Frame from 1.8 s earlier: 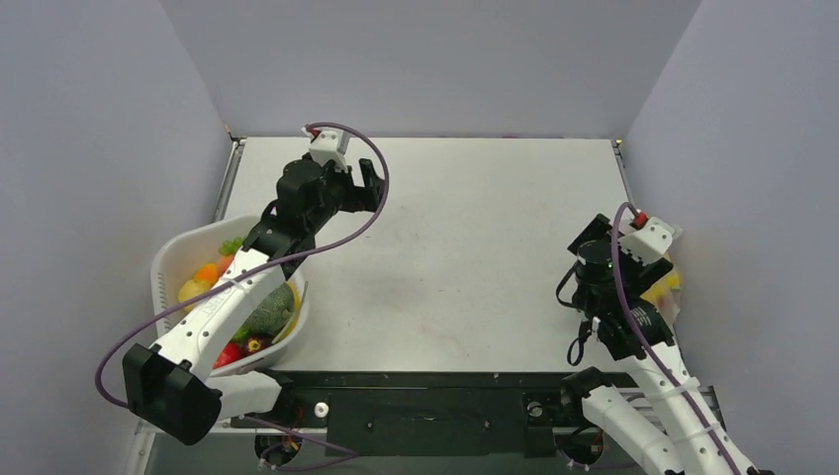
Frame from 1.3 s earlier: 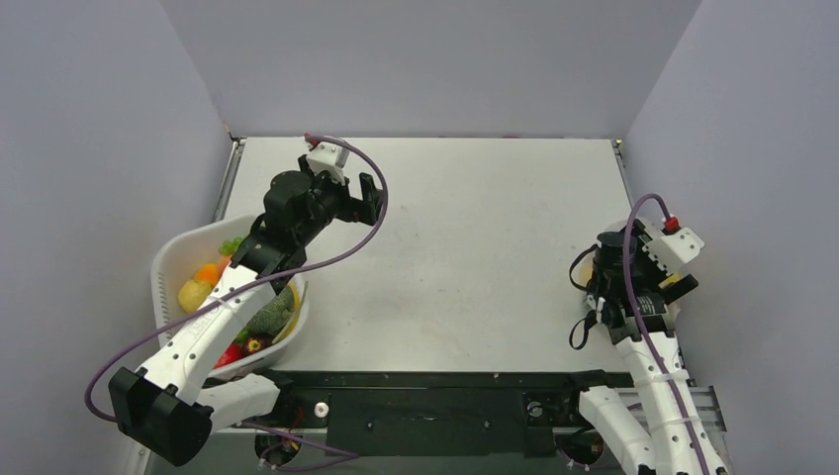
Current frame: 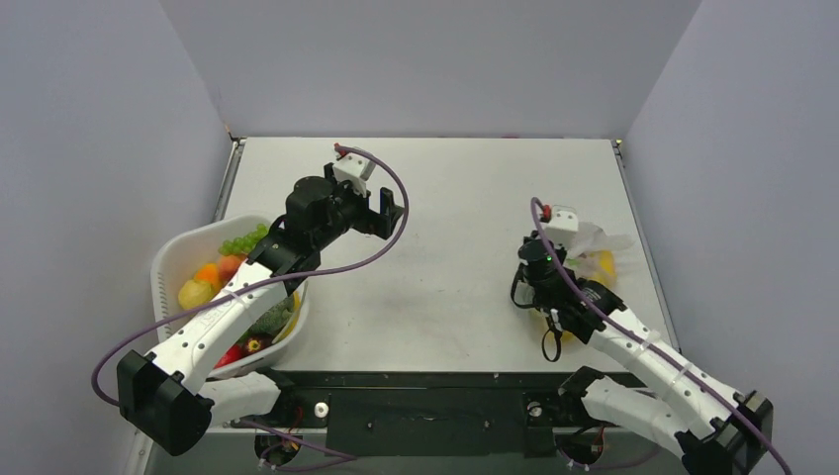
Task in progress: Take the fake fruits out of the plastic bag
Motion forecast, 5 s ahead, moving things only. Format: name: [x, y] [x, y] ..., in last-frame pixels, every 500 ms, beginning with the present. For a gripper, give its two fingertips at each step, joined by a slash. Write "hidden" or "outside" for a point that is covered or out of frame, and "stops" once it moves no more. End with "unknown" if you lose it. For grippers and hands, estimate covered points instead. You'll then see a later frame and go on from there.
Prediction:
clear plastic bag of fake fruits: [574, 281] [503, 285] [445, 289] [448, 296] [456, 293] [463, 285] [456, 294] [462, 303] stops
yellow fake banana: hidden hidden [467, 297] [467, 302] [463, 302] [470, 294] [468, 300] [472, 312] [471, 315] stops
robot's left gripper: [367, 191]/[403, 208] [358, 189]/[395, 205] [389, 207]/[419, 228] [408, 222]/[435, 248] [413, 230]/[438, 258] [424, 238]/[448, 264] [444, 261]/[459, 283] [452, 274]/[453, 276] [452, 274]/[453, 276] [450, 273]/[451, 275] [446, 267]/[447, 268]
robot's right gripper: [527, 254]/[529, 254] [430, 289]/[432, 288] [419, 333]/[426, 328] [431, 323]/[451, 315] [443, 329]/[454, 328] [453, 324]/[466, 322] [450, 320]/[466, 317] [496, 289]/[514, 289] [478, 283]/[498, 283] [461, 283]/[474, 283] [472, 279]/[474, 280]

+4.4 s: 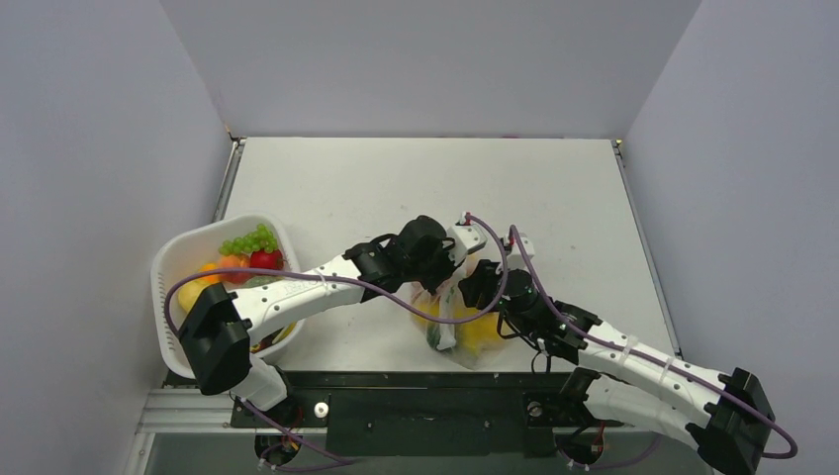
robot's left gripper: [450, 273]/[451, 275] [448, 271]/[449, 273] [422, 239]/[424, 241] [406, 233]/[429, 252] [433, 223]/[470, 247] [445, 262]/[462, 270] [425, 264]/[447, 273] [423, 255]/[425, 256] [396, 249]/[398, 249] [408, 254]/[410, 254] [413, 257]/[415, 257]
robot's right gripper: [461, 283]/[476, 283] [467, 281]/[470, 281] [510, 278]/[512, 278] [507, 282]/[509, 282] [490, 292]/[492, 292] [491, 300]/[493, 300] [494, 299]/[495, 298] [501, 294]/[503, 294] [515, 284]/[519, 285] [462, 283]/[484, 271] [457, 283]/[474, 273]

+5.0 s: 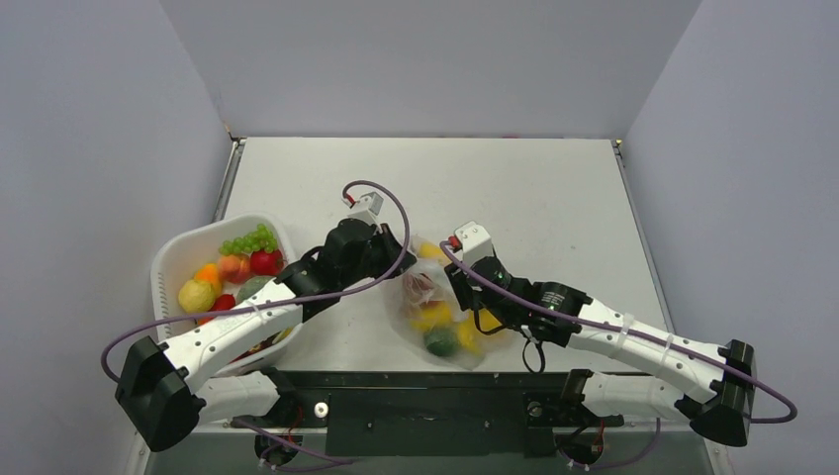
clear plastic bag of fake fruits: [450, 300] [451, 300] [452, 300] [452, 300] [438, 299] [441, 303] [443, 306] [442, 304] [441, 270] [438, 242] [433, 245]
yellow fake banana: [468, 327] [468, 329] [468, 331] [468, 331] [468, 317] [467, 317] [467, 318] [467, 318] [462, 291] [455, 263] [455, 262]
robot's left gripper: [413, 258]/[415, 257] [419, 265]/[421, 264] [409, 263]/[410, 262] [409, 259]/[411, 258] [380, 262]/[381, 262] [367, 254]/[395, 251] [432, 243]/[459, 279] [443, 263]/[451, 273] [371, 195]/[373, 194] [376, 147]/[378, 147] [350, 234]/[367, 230]
robot's right gripper: [455, 284]/[472, 273] [446, 291]/[463, 279] [440, 304]/[458, 290] [449, 295]/[454, 291] [486, 257]/[489, 257] [481, 261]/[484, 261] [480, 265]/[482, 264] [482, 265]/[484, 265] [509, 230]/[512, 230] [522, 197]/[524, 197] [469, 312]/[471, 312]

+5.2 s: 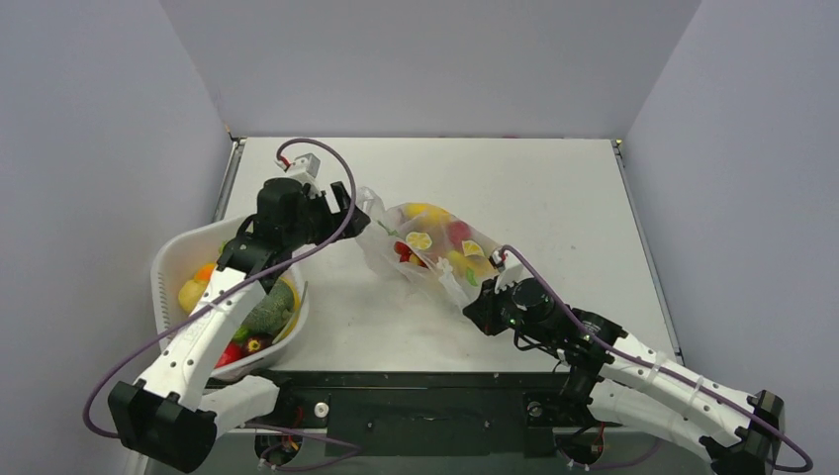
yellow fake banana: [458, 265] [458, 265] [458, 265] [458, 265] [451, 266] [445, 267] [443, 268] [441, 269] hidden hidden [460, 286]
robot's left gripper: [338, 224]/[368, 218] [358, 291]/[370, 273] [409, 303]/[429, 285] [426, 269]/[428, 268] [399, 265]/[400, 265] [401, 273]/[402, 272] [397, 270]/[399, 269] [398, 273]/[399, 272] [396, 278]/[398, 277] [394, 284]/[395, 283] [383, 286]/[384, 285]
robot's right gripper: [463, 311]/[465, 310] [455, 305]/[458, 303] [452, 305]/[457, 302] [455, 307]/[459, 305] [466, 334]/[470, 331] [452, 264]/[476, 254] [438, 348]/[448, 342] [444, 309]/[461, 300] [419, 291]/[451, 272] [434, 277]/[452, 268] [481, 230]/[483, 230]

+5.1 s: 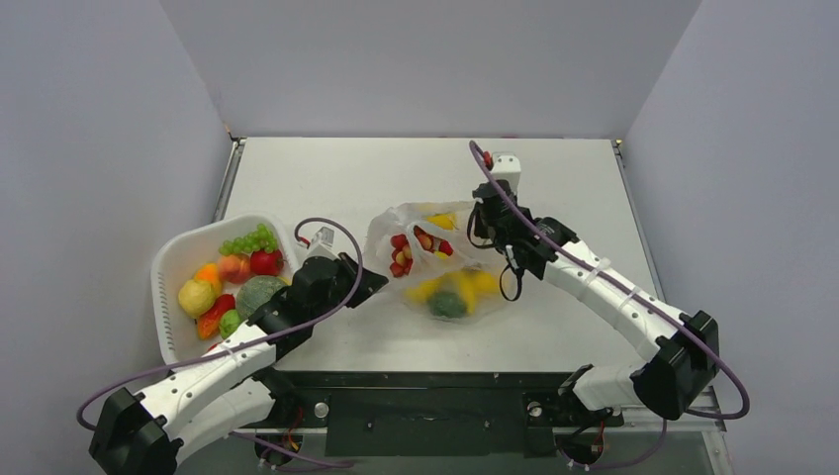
clear plastic bag of fake fruits: [440, 260] [437, 239] [426, 250] [424, 252] [424, 252] [424, 251] [425, 251] [427, 254] [429, 257] stops
yellow fake banana: [460, 286] [457, 275] [446, 275] [444, 276] hidden hidden hidden hidden hidden [418, 262] [419, 264]
robot's left gripper: [384, 278]/[386, 277] [388, 239]/[389, 239] [378, 288]/[380, 287] [379, 282]/[380, 281] [379, 282]/[380, 282] [379, 283]/[380, 282] [381, 281]/[382, 280] [381, 290]/[385, 288] [380, 284]/[398, 282] [404, 272]/[420, 272] [407, 265]/[421, 263]
robot's right gripper: [482, 214]/[485, 214] [473, 170]/[476, 170] [452, 245]/[473, 238] [415, 248]/[449, 253] [388, 243]/[425, 236] [371, 249]/[410, 234] [416, 257]/[419, 256] [451, 348]/[453, 346] [445, 346]/[447, 345] [449, 341]/[451, 340] [454, 334]/[456, 333]

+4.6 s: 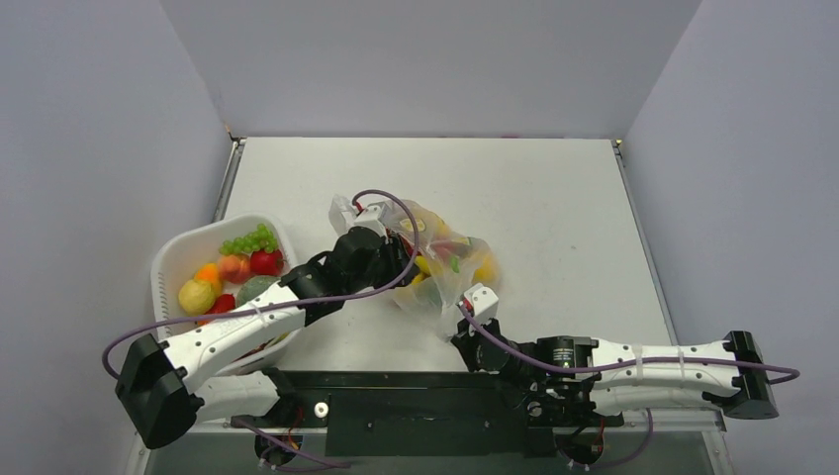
clear plastic bag of fake fruits: [431, 260] [431, 260] [431, 260] [427, 259] [420, 258] stops
yellow fake banana: [418, 262] [419, 265] [419, 266] [417, 262] [407, 254] [387, 248] [367, 242] [322, 239] [274, 238] hidden hidden
robot's left gripper: [404, 269]/[418, 269] [406, 266]/[421, 264] [416, 260]/[433, 256] [424, 257]/[432, 255] [391, 244]/[401, 244] [364, 247]/[376, 246] [332, 230]/[343, 228] [326, 229]/[338, 228] [233, 237]/[246, 233] [217, 267]/[229, 261] [221, 272]/[233, 266]
robot's right gripper: [451, 339]/[453, 337] [454, 334]/[456, 333] [455, 333]/[457, 331] [457, 331]/[459, 330] [459, 327]/[461, 325] stops

